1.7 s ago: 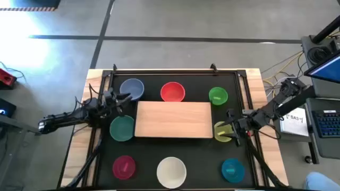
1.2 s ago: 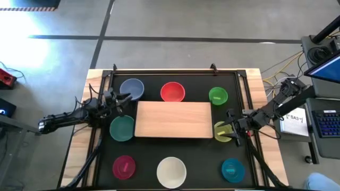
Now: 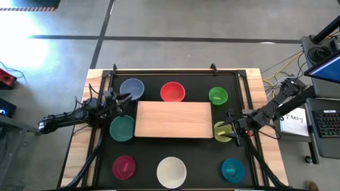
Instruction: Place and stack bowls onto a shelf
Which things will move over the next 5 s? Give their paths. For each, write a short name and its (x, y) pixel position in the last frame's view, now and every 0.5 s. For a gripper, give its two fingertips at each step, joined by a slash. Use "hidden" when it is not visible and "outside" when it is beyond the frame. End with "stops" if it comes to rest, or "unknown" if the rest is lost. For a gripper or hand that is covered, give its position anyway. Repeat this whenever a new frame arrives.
right gripper: (217, 126)/(219, 135) (217, 126)/(219, 135) (217, 126)/(219, 135) (217, 126)/(219, 135) (217, 126)/(219, 135) (217, 126)/(219, 135) (218, 126)/(220, 135) (219, 122)/(221, 131) (224, 106)/(225, 115) (228, 93)/(228, 102) (227, 91)/(226, 98)

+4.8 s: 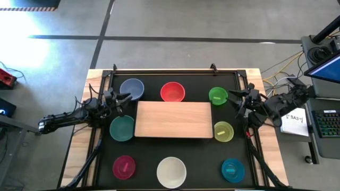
green translucent bowl: (218, 96) (218, 96) (218, 96) (218, 96) (218, 96) (218, 96) (217, 94) (213, 90) (210, 86) (199, 76) (193, 98)
right gripper: (228, 91)/(226, 98) (226, 91)/(226, 97) (223, 92)/(225, 96) (220, 92)/(224, 95) (218, 93)/(223, 96) (215, 95)/(219, 98) (212, 94)/(216, 97) (209, 89)/(213, 93) (207, 85)/(210, 89) (199, 73)/(203, 79) (193, 94)/(199, 100)

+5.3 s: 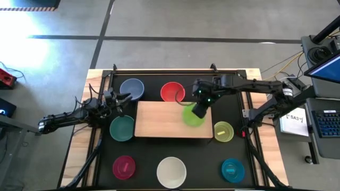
right gripper: (193, 112)/(201, 118) (194, 113)/(202, 119) (195, 114)/(203, 120) (195, 115)/(203, 121) (196, 119)/(204, 125) (202, 134)/(208, 140) (212, 137)/(219, 143) (219, 135)/(222, 140) (219, 133)/(222, 140) stops

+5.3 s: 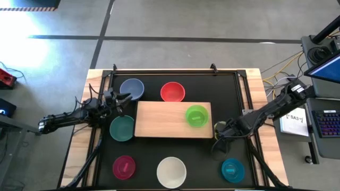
yellow translucent bowl: (224, 132) (224, 132) (226, 132) hidden (230, 148) (216, 148) (198, 135) (196, 124) (197, 115) stops
right gripper: (217, 130)/(221, 136) (219, 130)/(222, 136) (220, 131)/(223, 137) (222, 136)/(225, 142) (225, 146)/(228, 151) (217, 146)/(217, 154) (204, 137)/(201, 145) (203, 128)/(199, 135) (205, 119)/(201, 125) stops

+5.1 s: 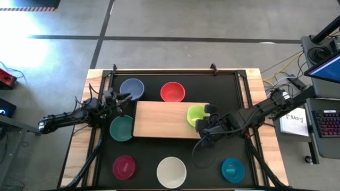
right gripper: (206, 118)/(202, 124) (206, 117)/(202, 123) (205, 117)/(201, 123) (205, 117)/(201, 123) (206, 119)/(201, 125) (206, 122)/(201, 127) (211, 142)/(205, 146) (218, 159)/(212, 162) (223, 163)/(217, 166) (228, 167)/(222, 170) (226, 170)/(223, 172)

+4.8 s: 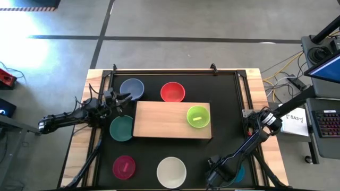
blue translucent bowl: (233, 170) (220, 174) (199, 172) (189, 142) (196, 118) stops
right gripper: (228, 169)/(223, 171) (220, 173)/(217, 175) (206, 172)/(204, 176) (197, 145)/(195, 149) (200, 123)/(197, 126) stops

